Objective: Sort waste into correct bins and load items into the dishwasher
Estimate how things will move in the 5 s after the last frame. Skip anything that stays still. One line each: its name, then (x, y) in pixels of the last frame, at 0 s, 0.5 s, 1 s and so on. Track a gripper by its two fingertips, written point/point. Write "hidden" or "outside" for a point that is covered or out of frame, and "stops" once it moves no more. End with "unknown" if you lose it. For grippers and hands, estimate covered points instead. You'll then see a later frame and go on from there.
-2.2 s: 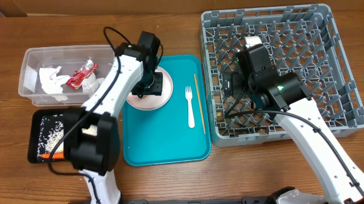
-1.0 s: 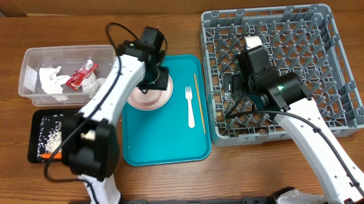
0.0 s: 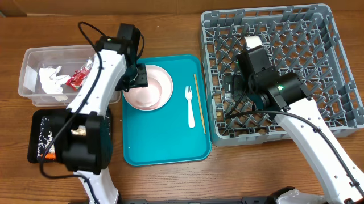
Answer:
small pink bowl: (147, 92) (147, 92) (147, 92) (149, 92) (154, 85) (160, 76) (175, 79) (198, 82) (201, 82) stops
robot's left gripper: (127, 88)/(142, 86) (128, 92)/(142, 90) (127, 96)/(141, 94) (133, 96)/(138, 95) (138, 93)/(138, 93) (134, 77)/(135, 77) (161, 80)/(162, 80) (180, 79)/(180, 79) (182, 79)/(183, 79) stops
robot's right gripper: (231, 86)/(263, 84) (231, 86)/(263, 84) (231, 86)/(263, 84) (231, 86)/(263, 84) (227, 84)/(259, 82) (212, 86)/(235, 81) (217, 83)/(230, 81) (212, 87)/(224, 85) (208, 90)/(219, 87) (208, 87)/(216, 83) (210, 86)/(215, 84)

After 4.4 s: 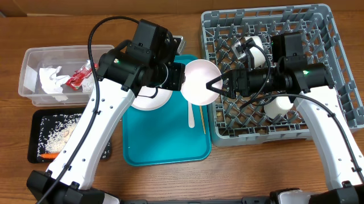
small pink bowl: (200, 82) (202, 82) (203, 81) (210, 80) (234, 72) (249, 68) hidden (273, 63) stops
robot's left gripper: (182, 79)/(184, 79) (183, 79)/(184, 79) (179, 78)/(188, 79) (179, 78)/(189, 80) (177, 79)/(187, 80) (175, 80)/(185, 82) (173, 81)/(183, 82) (172, 80)/(182, 82) (166, 80)/(178, 82) (144, 85)/(155, 85) (142, 84)/(158, 84)
robot's right gripper: (208, 87)/(216, 83) (210, 86)/(215, 84) (210, 85)/(216, 83) (214, 83)/(221, 81) (231, 76)/(243, 74) (263, 67)/(279, 65) (281, 61)/(296, 60) (268, 60)/(293, 58) (265, 59)/(294, 59) (258, 57)/(288, 58) (232, 78)/(255, 79)

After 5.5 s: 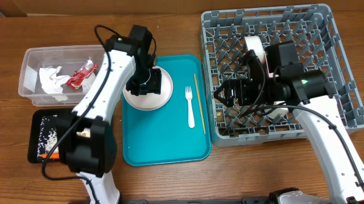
pale pink plate: (148, 87) (148, 87) (148, 87) (148, 87) (147, 88) (147, 92) (150, 89) (161, 75) (153, 69) (155, 62) (179, 59)
robot's left gripper: (147, 94)/(159, 93) (165, 95)/(177, 95) (165, 96)/(176, 98) (167, 98)/(175, 99) (167, 100)/(173, 101) (170, 100)/(170, 100) (170, 90)/(171, 90) (181, 73)/(181, 73) (171, 69)/(171, 69) (172, 73)/(173, 73) (186, 75)/(186, 75)
robot's right gripper: (215, 96)/(238, 94) (214, 103)/(237, 101) (214, 103)/(237, 101) (215, 103)/(238, 100) (215, 103)/(238, 100) (215, 103)/(239, 100) (216, 103)/(239, 100) (216, 103)/(239, 100) (219, 100)/(244, 97) (224, 94)/(250, 94) (249, 83)/(275, 92)

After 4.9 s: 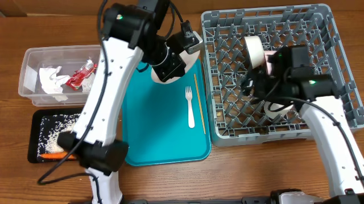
pale pink plate: (175, 60) (194, 59) (196, 38) (200, 37) (205, 43) (201, 43) (203, 49) (200, 57) (194, 56) (190, 52) (188, 47)
robot's left gripper: (183, 74)/(183, 74) (197, 79)/(197, 79) (189, 52)/(189, 53) (183, 47)/(183, 47) (191, 52)/(191, 52) (191, 53)/(191, 53) (190, 55)/(190, 55) (189, 56)/(189, 56) (186, 53)/(185, 54) (180, 51)/(184, 56) (171, 39)/(182, 51)
robot's right gripper: (243, 85)/(269, 92) (261, 76)/(282, 89) (255, 74)/(267, 80) (243, 78)/(242, 59) (226, 80)/(222, 52) (213, 79)/(209, 53) (212, 66)/(213, 39) (214, 65)/(212, 53) (214, 66)/(213, 58) (213, 67)/(211, 60) (212, 65)/(211, 60)

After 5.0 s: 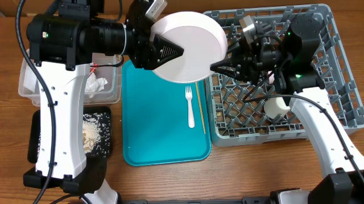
pale pink plate: (188, 47) (185, 39) (188, 34) (196, 39) (221, 44) (241, 54) (242, 59) (237, 57) (234, 63) (230, 71) (230, 73)
robot's left gripper: (171, 39)/(182, 51) (167, 34)/(179, 46) (167, 12)/(185, 31) outside/(178, 7) (122, 33)/(153, 36) (127, 56)/(157, 59) (135, 69)/(162, 71) (135, 70)/(163, 72) (137, 71)/(165, 73) (137, 72)/(164, 74) (132, 66)/(161, 68)
robot's right gripper: (212, 65)/(211, 60) (208, 53)/(209, 50) (208, 51)/(209, 48) (211, 54)/(211, 53) (224, 55)/(224, 55) (242, 66)/(243, 66) (238, 66)/(239, 66) (235, 64)/(235, 64) (229, 69)/(234, 68) (226, 62)/(249, 56) (212, 85)/(235, 73)

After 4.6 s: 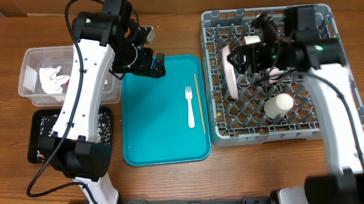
robot's left gripper: (136, 71)/(164, 73) (128, 64)/(157, 66) (110, 44)/(141, 44) stops
robot's right gripper: (229, 59)/(254, 52) (201, 94)/(223, 80) (168, 106)/(193, 96) (168, 106)/(193, 98) (169, 109)/(190, 103) (172, 111)/(188, 107) (172, 109)/(189, 105) (174, 103)/(192, 98) (180, 98)/(197, 97) (180, 102)/(193, 101) (183, 102)/(188, 102)

